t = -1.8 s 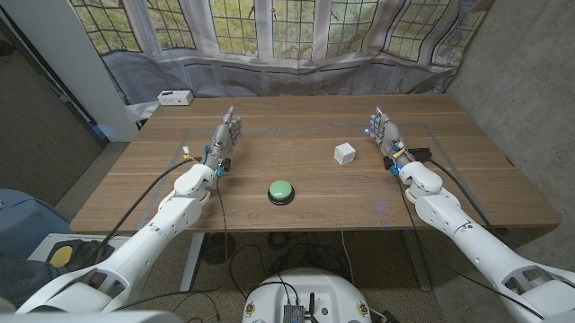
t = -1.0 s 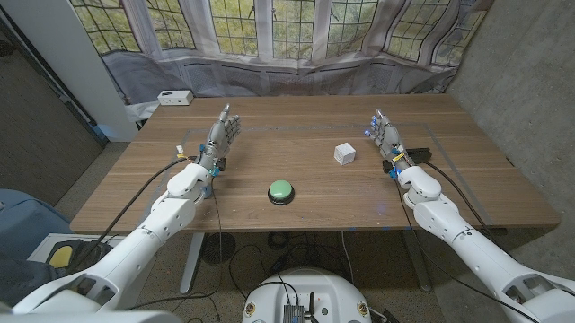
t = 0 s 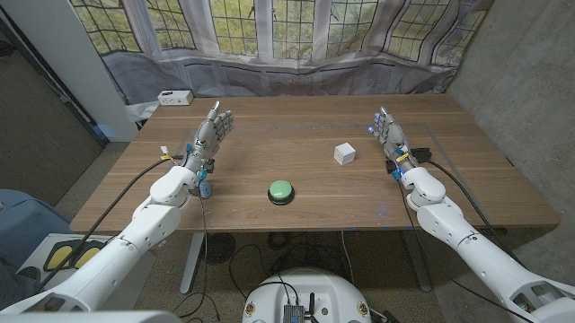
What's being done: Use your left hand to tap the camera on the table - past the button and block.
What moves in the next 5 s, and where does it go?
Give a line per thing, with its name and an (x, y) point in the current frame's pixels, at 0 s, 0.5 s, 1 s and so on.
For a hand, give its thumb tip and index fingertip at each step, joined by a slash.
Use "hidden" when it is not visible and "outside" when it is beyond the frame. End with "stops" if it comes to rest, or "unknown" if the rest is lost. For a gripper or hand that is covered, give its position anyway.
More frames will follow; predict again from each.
left robot hand: (217, 102)/(230, 111) (217, 103)/(228, 112) (215, 105)/(227, 114) (207, 107)/(222, 115) (200, 109)/(217, 117) (192, 114)/(210, 121) (183, 120)/(202, 127) (175, 125)/(194, 131) (167, 133)/(187, 137) (158, 140)/(179, 142) (158, 143)/(174, 143)

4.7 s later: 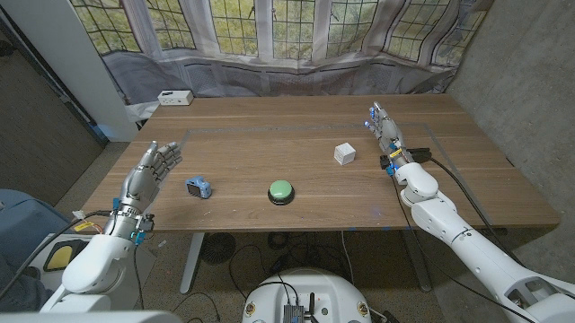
left robot hand: (155, 142)/(175, 144) (161, 143)/(173, 142) (168, 145)/(172, 141) (178, 147)/(173, 140) (193, 152)/(180, 141) (201, 155)/(186, 145) (206, 155)/(189, 152) (210, 153)/(193, 157) (217, 154)/(196, 160) (222, 156)/(198, 163) (225, 160)/(199, 169)

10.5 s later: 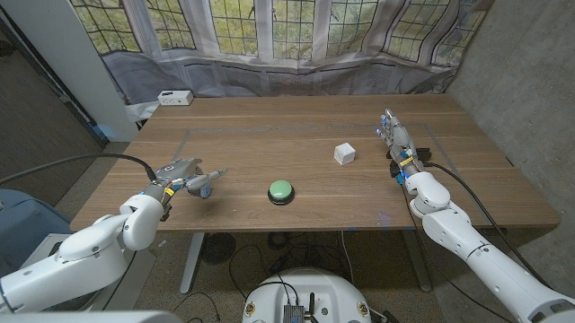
left robot hand: (226, 170)/(201, 181) (226, 170)/(201, 179) (225, 168)/(201, 176) (223, 166)/(206, 159) (222, 164)/(206, 151) (221, 159)/(206, 148) (224, 149)/(210, 142) (228, 138)/(220, 137) (229, 125)/(228, 127) (230, 112)/(235, 116) (230, 100)/(243, 106)
right robot hand: (387, 109)/(383, 117) (387, 109)/(383, 116) (386, 108)/(382, 115) (386, 108)/(382, 115) (385, 108)/(381, 115) (385, 107)/(380, 114) (388, 107)/(383, 114) (390, 108)/(384, 114) (389, 106)/(383, 112) (387, 103)/(380, 109) (385, 100)/(378, 106)

